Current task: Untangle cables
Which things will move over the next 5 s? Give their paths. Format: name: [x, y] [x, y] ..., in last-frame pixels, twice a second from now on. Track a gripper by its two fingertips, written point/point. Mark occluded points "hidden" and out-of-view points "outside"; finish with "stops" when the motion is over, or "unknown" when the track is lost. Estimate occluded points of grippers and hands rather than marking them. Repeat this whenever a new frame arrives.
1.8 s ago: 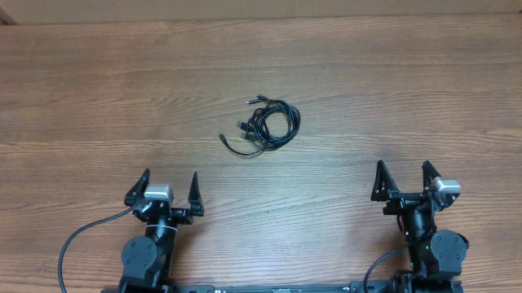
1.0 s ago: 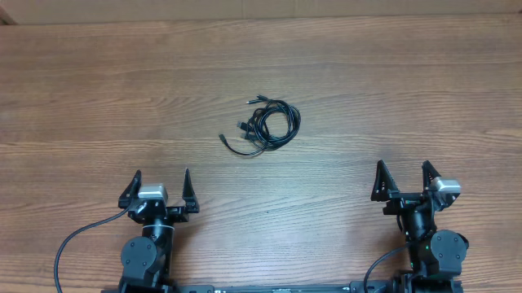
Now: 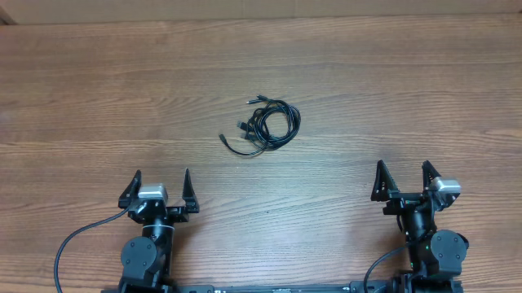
robot's left gripper: [142, 172]/[186, 171] [142, 172]/[186, 171] [142, 172]/[186, 171] [142, 172]/[186, 170] [154, 173]/[197, 176] [159, 166]/[202, 171] [170, 148]/[211, 153] [180, 144]/[221, 147] [180, 148]/[221, 149] [183, 124]/[220, 119] [183, 95]/[224, 90]
robot's right gripper: [383, 163]/[423, 163] [383, 163]/[423, 163] [383, 163]/[423, 163] [381, 163]/[422, 163] [379, 166]/[417, 167] [379, 173]/[417, 176] [381, 167]/[420, 172] [381, 154]/[420, 164] [383, 137]/[423, 149] [378, 138]/[416, 149] [378, 138]/[416, 149]

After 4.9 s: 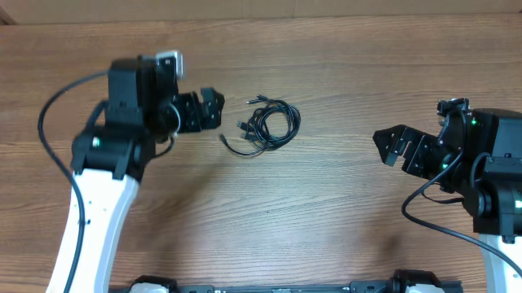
black cable bundle: [269, 126] [269, 126] [269, 126] [269, 126] [269, 126] [269, 126] [270, 127] [271, 128] [277, 138] [285, 149] [299, 155]
robot's left gripper: [181, 104]/[221, 99] [208, 96]/[248, 96] [225, 110]/[262, 112] [236, 120]/[269, 123] [240, 116]/[266, 119] [244, 124]/[266, 126] [246, 121]/[269, 123] [252, 132]/[263, 133] [257, 132]/[257, 132] [267, 151]/[268, 151] [287, 154]/[287, 154]
robot's right gripper: [378, 138]/[416, 149] [378, 138]/[416, 149] [377, 140]/[415, 151] [376, 140]/[414, 152] [376, 141]/[414, 153] [376, 142]/[414, 154] [376, 142]/[414, 155] [376, 143]/[414, 155] [376, 143]/[414, 156] [370, 152]/[407, 167] [352, 157]/[385, 173]

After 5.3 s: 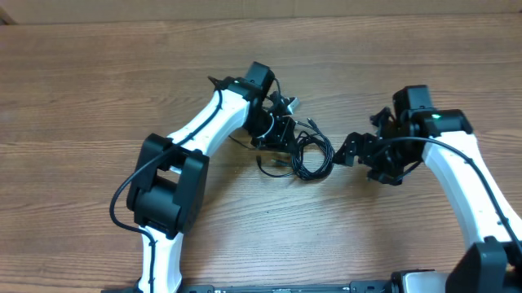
black cable bundle: [304, 155] [305, 154] [308, 152] [308, 155] [302, 160] [294, 168] [293, 172] [291, 176] [290, 179] stops
robot's left gripper: [297, 150]/[297, 150] [302, 145]/[302, 145] [307, 143]/[307, 143] [309, 144]/[309, 144] [305, 149]/[305, 149] [285, 162]/[285, 161] [263, 158]/[282, 158] [275, 155]/[292, 157] [277, 159]/[289, 162] [282, 164]/[283, 164] [266, 162]/[267, 162]
robot's right gripper: [336, 162]/[366, 175] [332, 155]/[357, 169] [328, 159]/[350, 176] [309, 167]/[326, 182] [305, 175]/[315, 184] [317, 192]/[317, 192] [322, 200]/[322, 200] stops

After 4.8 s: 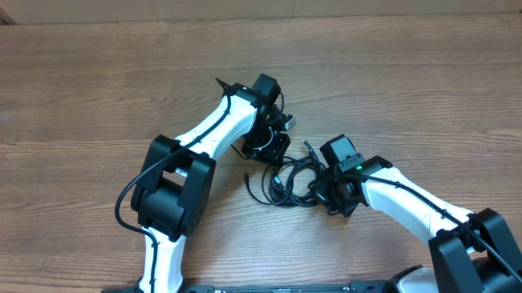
black cable bundle: [290, 181] [287, 182] [283, 184] [284, 182] [284, 181] [284, 181] [285, 181] [285, 181] [285, 179] [295, 137] [298, 125]
robot's left gripper: [279, 165]/[279, 165] [252, 151]/[252, 151] [250, 142]/[250, 142] [268, 151]/[269, 151] [275, 159]/[285, 162] [280, 166]/[297, 173] [296, 175]/[318, 193] [301, 182]/[321, 201] [306, 193]/[307, 194] [320, 133]/[321, 133] [304, 101]/[304, 101]
robot's right gripper: [323, 201]/[323, 201] [322, 204]/[322, 204] [317, 194]/[317, 194] [311, 162]/[317, 163] [332, 168]/[345, 174] [358, 163]/[379, 177] [375, 162]/[396, 181] [375, 162]/[397, 181] [375, 162]/[397, 181] [361, 155]/[383, 171] [329, 137]/[343, 145]

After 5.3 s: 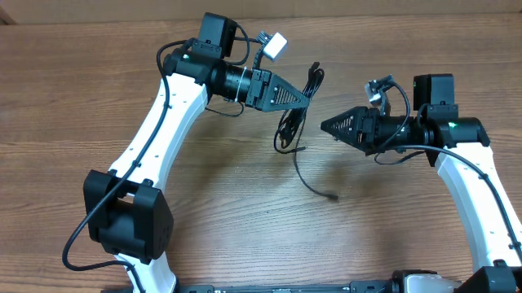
black cable bundle: [299, 119] [314, 126] [328, 136] [328, 144] [323, 143] [323, 143] [324, 144] [325, 148] [324, 155] stops
robot's left gripper: [308, 102]/[308, 102] [324, 114]/[324, 114] [336, 123]/[336, 124] [328, 131]/[328, 131] [326, 132]/[326, 132] [328, 133]/[328, 133] [329, 133]/[329, 134] [333, 137]/[333, 137] [326, 143]/[326, 143] [324, 146]/[324, 146] [320, 152]/[320, 152]
robot's right gripper: [325, 127]/[334, 133] [326, 119]/[331, 125] [325, 126]/[325, 127] [337, 142]/[337, 142] [336, 137]/[342, 144] [331, 131]/[335, 136] [334, 136]/[337, 139] [335, 138]/[335, 138] [365, 160]/[365, 160] [392, 152]/[397, 154] [396, 134]/[414, 146]

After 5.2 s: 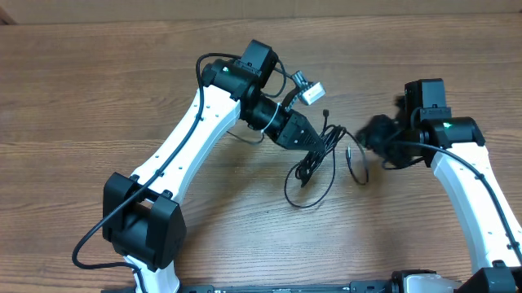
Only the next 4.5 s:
black cable bundle: [323, 156] [321, 138] [316, 137] [322, 135] [327, 133] [308, 135] [283, 139] [280, 138] [309, 132] [314, 131]
robot's left gripper: [322, 146]/[322, 146] [327, 120]/[327, 120] [319, 115]/[319, 115] [320, 116]/[321, 116] [331, 115]/[331, 115] [321, 117]/[321, 117] [266, 112]/[266, 112] [263, 118]/[263, 118] [307, 106]/[307, 106] [314, 108]/[314, 108]
robot's right gripper: [354, 138]/[371, 148] [325, 133]/[335, 142] [324, 129]/[332, 137] [324, 129]/[331, 137] [326, 132]/[329, 136] [328, 136]/[328, 136] [332, 142]/[332, 142] [363, 158]/[370, 163] [336, 141]/[350, 149] [333, 132]/[352, 137]

